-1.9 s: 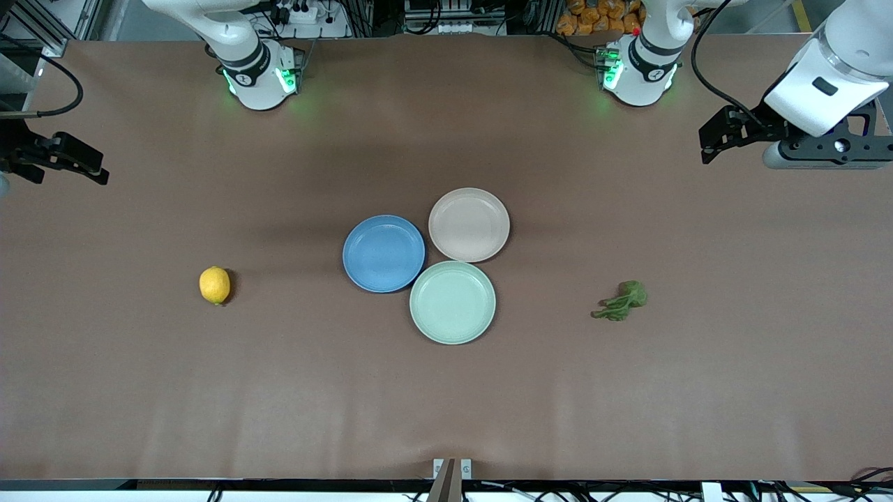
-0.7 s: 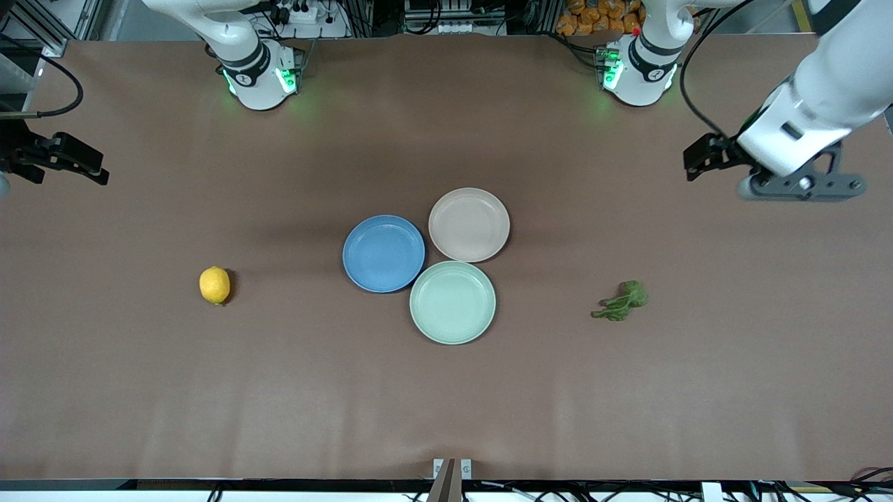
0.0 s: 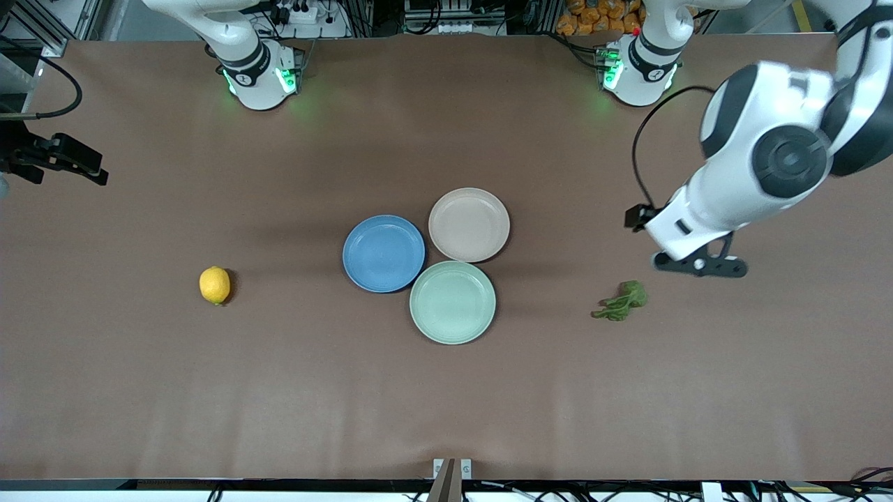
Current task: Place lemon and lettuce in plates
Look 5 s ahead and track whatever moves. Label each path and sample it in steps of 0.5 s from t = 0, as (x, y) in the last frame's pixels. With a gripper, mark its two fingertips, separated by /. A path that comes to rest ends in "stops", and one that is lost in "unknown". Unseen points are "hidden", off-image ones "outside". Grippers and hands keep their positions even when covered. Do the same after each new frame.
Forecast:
robot's left gripper: (636, 229)/(687, 233) (616, 250)/(664, 256) (600, 267)/(644, 279) (610, 281)/(650, 301) (615, 292)/(653, 310) (611, 289)/(647, 307) (604, 289)/(639, 307) (603, 290)/(637, 308) (608, 298)/(627, 307) (616, 303)/(618, 304) (611, 304)/(613, 304)
robot's right gripper: (45, 178)/(104, 180) (43, 178)/(101, 180) (43, 179)/(101, 181) (43, 182)/(100, 184) (60, 193)/(116, 195) (87, 215)/(139, 216) (112, 237)/(161, 239) (140, 252)/(185, 253) (164, 263)/(205, 264) (177, 271)/(217, 272) (181, 279)/(219, 279)

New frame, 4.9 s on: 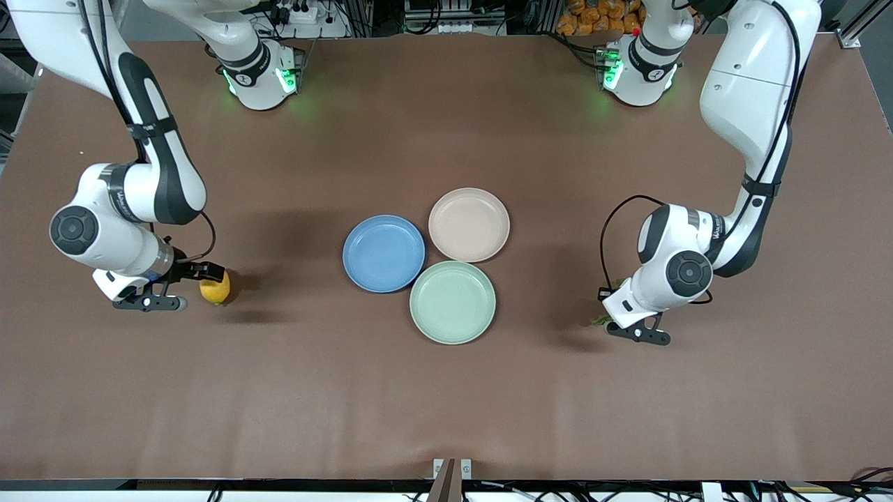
yellow lemon: (215, 284) (215, 284) (215, 284) (215, 284) (216, 284) (217, 284) (225, 286) (245, 286) (289, 278) (330, 265) (360, 255)
green lettuce leaf: (619, 305) (616, 295) hidden hidden hidden hidden (474, 220) hidden (474, 219) stops
robot's left gripper: (614, 305)/(616, 306) (613, 295)/(615, 295) (575, 271)/(577, 271) (539, 248)/(541, 248) (506, 223)/(508, 223) (485, 206)/(486, 206) (467, 214)/(491, 210) (468, 233)/(505, 225) (498, 261)/(537, 251) (558, 292)/(599, 277) (592, 288)/(636, 281)
robot's right gripper: (180, 278)/(218, 279) (190, 283)/(227, 284) (199, 285)/(234, 286) (203, 286)/(238, 287) (211, 288)/(233, 288) (212, 286)/(234, 286) (219, 289)/(241, 288) (241, 287)/(262, 286) (284, 280)/(306, 281) (327, 263)/(349, 266) (353, 251)/(375, 252)

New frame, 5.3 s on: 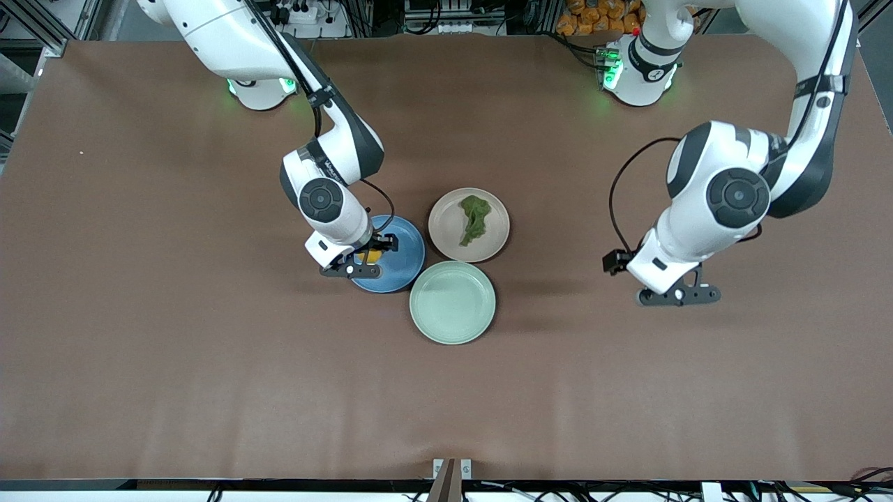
robot's left gripper: (614, 271)/(659, 268) (626, 247)/(672, 243) (660, 239)/(711, 234) (676, 204)/(732, 203) (693, 184)/(751, 184) (698, 180)/(758, 183) (697, 175)/(756, 178) stops
robot's right gripper: (361, 249)/(383, 250) (367, 254)/(388, 254) (367, 254)/(394, 254) (364, 254)/(395, 254) (361, 255)/(396, 256) (347, 255)/(385, 257) (309, 264)/(350, 265) (256, 274)/(299, 275) (207, 280)/(253, 280) (153, 282)/(201, 281) (111, 264)/(162, 265)

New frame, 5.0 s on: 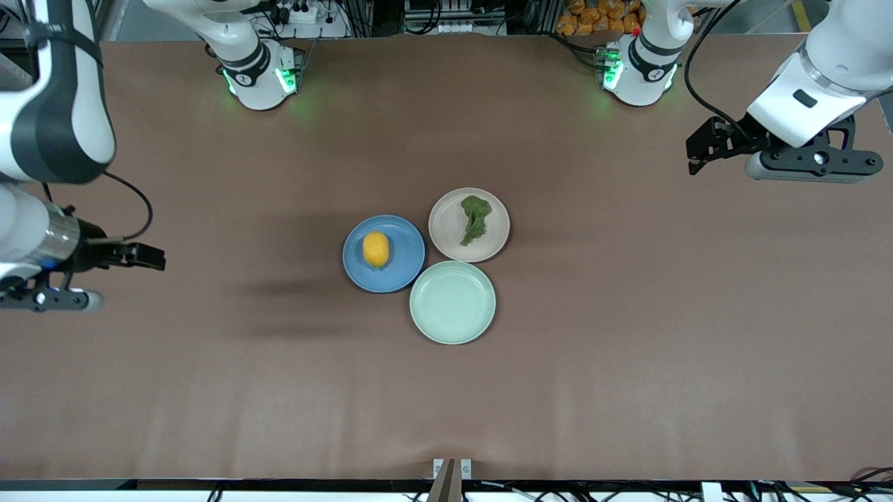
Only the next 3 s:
robot's right gripper: (111, 264)/(162, 265) (85, 230)/(138, 232) (57, 196)/(112, 199) (46, 184)/(102, 188) (37, 190)/(95, 193) (35, 184)/(93, 188) (38, 176)/(95, 180)

